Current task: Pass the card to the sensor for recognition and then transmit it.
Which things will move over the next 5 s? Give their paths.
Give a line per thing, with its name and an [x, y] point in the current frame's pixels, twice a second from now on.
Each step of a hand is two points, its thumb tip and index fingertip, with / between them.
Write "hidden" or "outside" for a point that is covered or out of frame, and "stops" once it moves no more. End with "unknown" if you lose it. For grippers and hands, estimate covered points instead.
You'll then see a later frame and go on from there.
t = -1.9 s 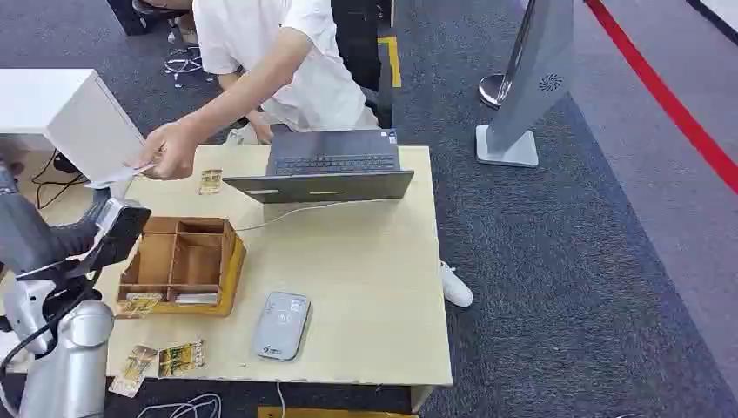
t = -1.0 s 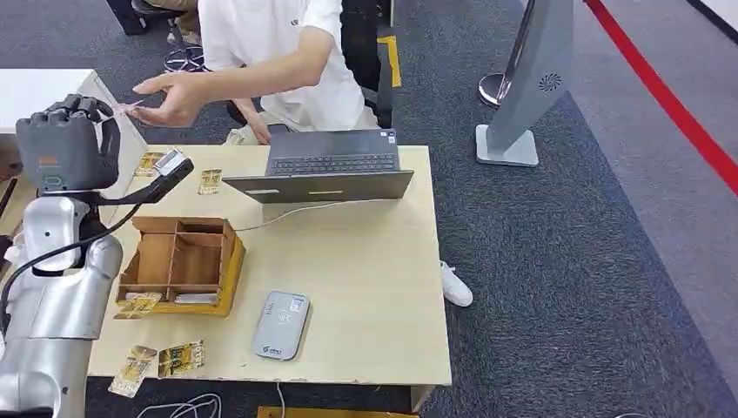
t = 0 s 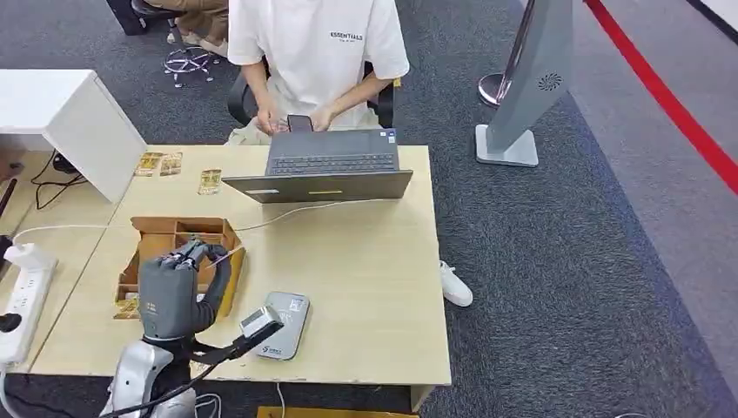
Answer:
white card: [225, 256] [245, 288] [261, 309] [242, 285] [177, 167] [139, 102] [165, 132] [190, 162] [193, 160] stops
yellow printed card: [210, 181] [224, 167] [214, 153] [167, 207] hidden [184, 305] stops
robot hand: [223, 259]/[218, 249] [244, 291]/[241, 281] [258, 313]/[256, 302] [241, 288]/[239, 277] [175, 173]/[170, 164] [127, 116]/[120, 101] [152, 158]/[130, 116] [176, 201]/[140, 130] [192, 265]/[172, 201] [208, 330]/[204, 272] [208, 365]/[211, 310]
human hand on the left: [278, 126]/[273, 134] [245, 146]/[237, 152] [210, 142]/[203, 149] [164, 208]/[157, 221] [177, 227]/[170, 253] [151, 58]/[149, 113] [170, 107]/[161, 137] [189, 156]/[173, 161] [191, 155]/[177, 163] [193, 154]/[180, 165] [194, 154]/[183, 166]
human hand on the right: [314, 119]/[311, 130] [317, 121]/[314, 131] [320, 123]/[317, 132] [323, 124]/[319, 132] [324, 124]/[319, 132] [323, 122]/[318, 131] [322, 118]/[317, 130] [321, 114]/[316, 128] [322, 117]/[320, 129] [324, 119]/[324, 129] [325, 120]/[327, 129]

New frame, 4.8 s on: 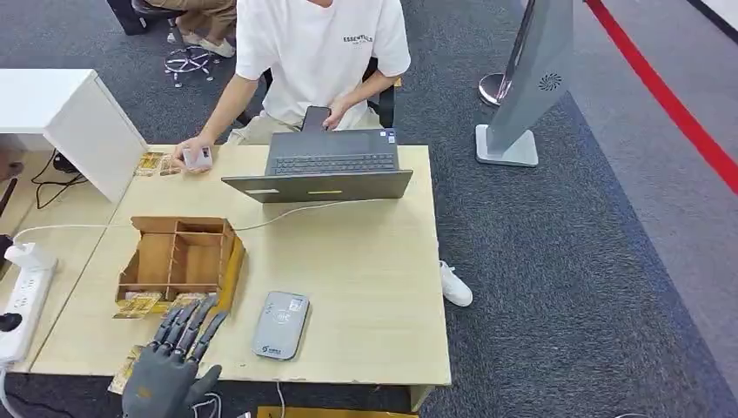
white card: [197, 158] [198, 158] [199, 157] [199, 157] [199, 158] [199, 159] [198, 159] [215, 165] [226, 169] stops
yellow printed card: [184, 305] [184, 305] [184, 305] [184, 305] [184, 305] [184, 305] [184, 305] [184, 305] [185, 303] [199, 277] [221, 238]
robot hand: [218, 368]/[224, 314] [192, 359]/[193, 304] [167, 351]/[162, 295] [154, 342]/[147, 285] [161, 333]/[153, 277] [168, 325]/[159, 268] [175, 321]/[167, 264] [179, 319]/[173, 274] [179, 312]/[177, 292] [195, 283]/[195, 273] [221, 242]/[223, 231]

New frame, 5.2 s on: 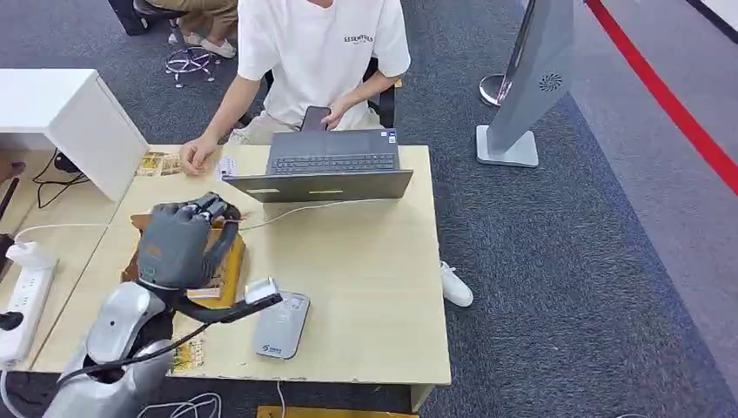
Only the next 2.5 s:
yellow printed card: [229, 222] [193, 107] [206, 119] hidden hidden [199, 164]
robot hand: [232, 225]/[234, 214] [182, 112]/[184, 98] [201, 124]/[203, 110] [218, 155]/[212, 82] outside outside
human hand on the left: [199, 165]/[194, 173] [197, 164]/[188, 170] [212, 114]/[208, 128] [203, 157]/[194, 163] [193, 159]/[192, 168] [187, 161]/[190, 171]

